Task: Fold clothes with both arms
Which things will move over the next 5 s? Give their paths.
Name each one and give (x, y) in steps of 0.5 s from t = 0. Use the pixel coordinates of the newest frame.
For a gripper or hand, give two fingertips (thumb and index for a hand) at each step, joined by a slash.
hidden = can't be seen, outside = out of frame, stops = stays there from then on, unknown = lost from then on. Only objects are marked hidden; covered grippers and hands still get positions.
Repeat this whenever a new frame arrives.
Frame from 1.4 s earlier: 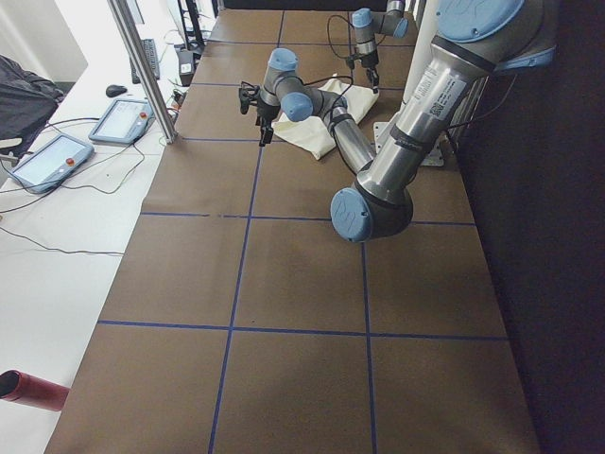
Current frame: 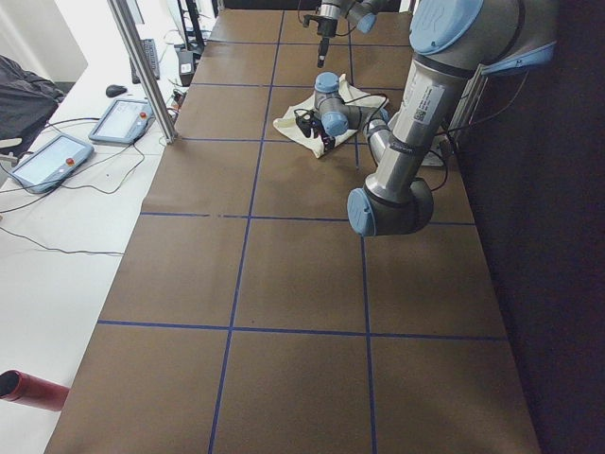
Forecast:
cream cloth garment: (326, 115) (322, 117) (319, 120) (312, 123) (298, 128) (284, 134) (277, 136) stops
robot's left gripper: (325, 152)/(316, 139) (320, 155)/(314, 146) (309, 150)/(308, 149) (267, 154)/(267, 153) (231, 150)/(230, 149) (221, 151)/(221, 148) (215, 155)/(214, 139) (237, 147)/(236, 128) (256, 140)/(255, 119) (258, 141)/(257, 120) (261, 142)/(259, 121)
robot's right gripper: (319, 66)/(318, 67) (315, 65)/(315, 66) (315, 65)/(314, 66) (314, 66)/(314, 66) (311, 68)/(312, 68) (310, 71)/(311, 71) (309, 77)/(310, 75) (312, 90)/(311, 83) (319, 114)/(315, 101) (326, 120)/(321, 106) (326, 120)/(320, 107)

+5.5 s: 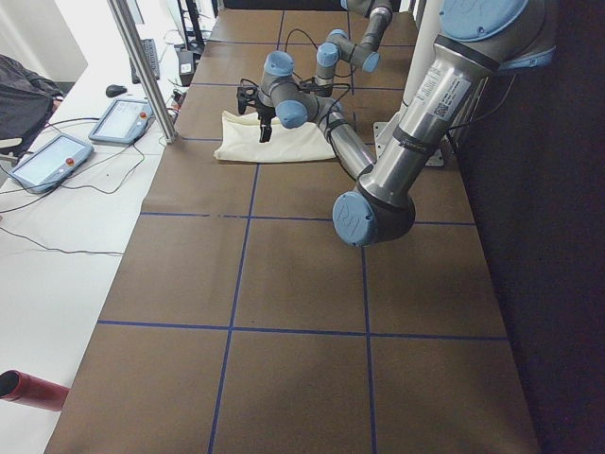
white reacher stick with green handle: hidden hidden hidden hidden hidden (33, 55) (36, 50) (40, 45) (36, 39) (26, 33) (25, 47)
human hand on the left: outside outside outside outside outside (54, 95)/(52, 105) (47, 90)/(48, 100) (38, 84)/(43, 93) (37, 95)/(40, 104) (41, 118)/(40, 125) (42, 125)/(39, 132)
human hand on the right: outside outside outside outside outside (57, 93)/(60, 101) (49, 70)/(55, 75) (40, 43)/(49, 43) (34, 32)/(39, 29) (29, 31)/(26, 26) (27, 31)/(22, 25)
robot's left gripper: (262, 142)/(261, 121) (267, 141)/(265, 120) (271, 138)/(268, 117) (271, 137)/(269, 116) (271, 138)/(269, 117) (271, 137)/(269, 117) (271, 135)/(269, 114) (285, 136)/(280, 115) (332, 147)/(320, 132) (348, 158)/(336, 146) (343, 156)/(332, 145)
robot's right gripper: (324, 119)/(318, 105) (317, 109)/(311, 96) (306, 95)/(300, 83) (288, 107)/(284, 94) (287, 116)/(283, 102) (288, 116)/(284, 102) (284, 105)/(281, 92) (278, 94)/(275, 82) (282, 87)/(279, 78) stops

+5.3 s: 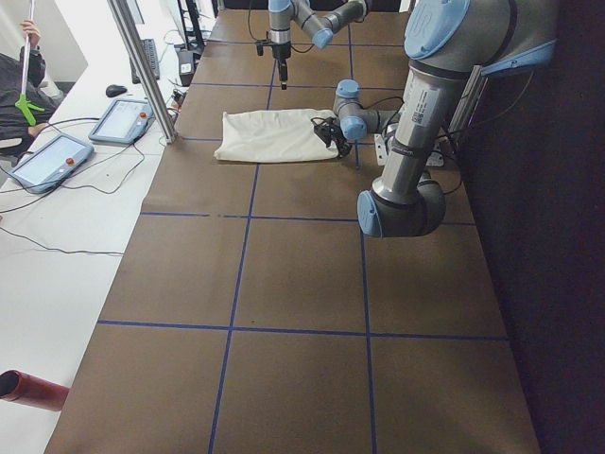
white reacher stick with green handle: (26, 61) (30, 57) (33, 52) (35, 49) (33, 51) (33, 53) (32, 55) (31, 57) stops
human hand on the right: (27, 30)/(23, 24) (25, 32)/(19, 25) (22, 34)/(14, 27) (20, 35)/(11, 28) (19, 37)/(11, 29) (21, 40)/(13, 33) (22, 44)/(15, 37) (21, 40)/(15, 32) (18, 33)/(13, 25) (16, 27)/(11, 19) (15, 27)/(9, 17)
robot's left gripper: (339, 158)/(328, 147) (336, 158)/(329, 151) (334, 153)/(333, 152) (334, 148)/(334, 147) (334, 143)/(334, 143) stops
robot's right gripper: (284, 90)/(282, 81) (285, 90)/(283, 81) (285, 90)/(283, 82) (290, 95)/(291, 86) (308, 114)/(315, 104) (318, 122)/(328, 112) (321, 122)/(330, 112) (323, 124)/(332, 113) (324, 123)/(331, 114) (326, 119)/(327, 118) (326, 119)/(326, 119)

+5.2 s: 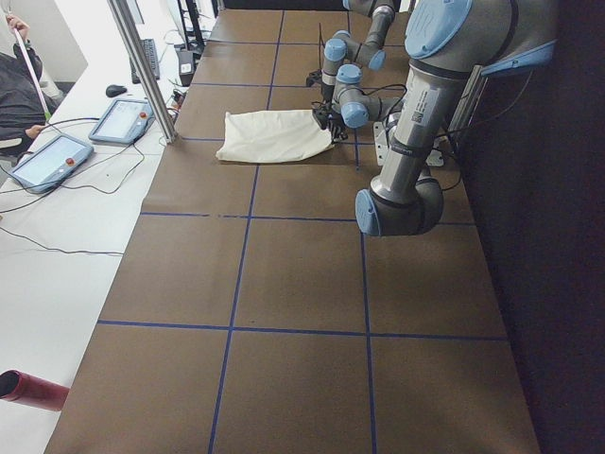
cream cloth garment: (276, 135) (287, 137) (297, 139) (288, 142) (278, 144) (272, 145) (270, 145) (268, 144) (268, 143) (272, 142) (276, 141)
white reacher stick with green handle: (28, 61) (22, 49) (17, 38) (18, 39) (18, 39) (19, 40) (18, 39) (17, 38) (16, 39) (13, 44) (10, 49)
human hand on the left: (39, 125)/(43, 129) (26, 101)/(38, 103) (15, 80)/(33, 81) (20, 90)/(35, 92) (26, 99)/(37, 103) (29, 106)/(37, 110) (28, 108)/(35, 112) (26, 109)/(33, 113) (27, 112)/(33, 116) (33, 117)/(36, 122) (39, 122)/(39, 128)
human hand on the right: (14, 26)/(9, 17) (14, 30)/(9, 22) (13, 34)/(9, 27) (13, 34)/(9, 28) (13, 35)/(9, 29) (13, 35)/(8, 29) (12, 34)/(8, 28) (12, 33)/(7, 27) (11, 33)/(6, 27) (9, 36)/(4, 29) (7, 38)/(2, 32)
robot's left gripper: (334, 143)/(334, 143) (353, 139)/(353, 138) (354, 128)/(354, 128) (305, 128)/(305, 128) (269, 140)/(269, 140) (255, 146)/(255, 145) (239, 159)/(234, 146) (251, 159)/(246, 139) (273, 154)/(267, 133) (286, 152)/(280, 132) (299, 150)/(294, 130)
robot's right gripper: (327, 119)/(327, 119) (340, 116)/(340, 116) (336, 111)/(336, 111) (300, 109)/(301, 109) (270, 116)/(271, 116) (258, 114)/(258, 114) (244, 106)/(251, 103) (237, 94)/(251, 89) (235, 83)/(246, 78) stops

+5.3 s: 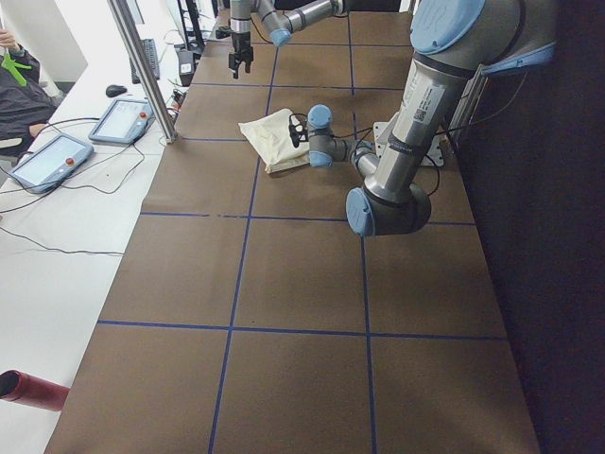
white reacher stick with green handle: (8, 52) (27, 46) (39, 39) (47, 34) (44, 38) (41, 42) (30, 37) (13, 25) (28, 30) (42, 36) (42, 38)
human hand on the right: (6, 40)/(1, 33) (10, 31)/(6, 23) (8, 29)/(3, 22) (6, 27)/(1, 21) (9, 27)/(3, 20) (12, 26)/(5, 18) (13, 25)/(5, 18) (11, 25)/(5, 19) (17, 24)/(11, 17) (23, 24)/(17, 15) (27, 24)/(21, 15)
robot's left gripper: (314, 151)/(309, 131) (325, 153)/(320, 133) (320, 156)/(317, 135) (282, 162)/(284, 141) (236, 191)/(250, 174) (220, 245)/(242, 225) (229, 296)/(251, 271) (227, 335)/(244, 303) (228, 328)/(243, 295) (229, 325)/(244, 293) (233, 329)/(247, 296)
robot's right gripper: (237, 79)/(247, 74) (237, 79)/(248, 74) (236, 75)/(247, 69) (244, 49)/(249, 43) (269, 30)/(268, 23) (283, 13)/(282, 7) (290, 1)/outside (291, 0)/outside (296, 5)/outside stops

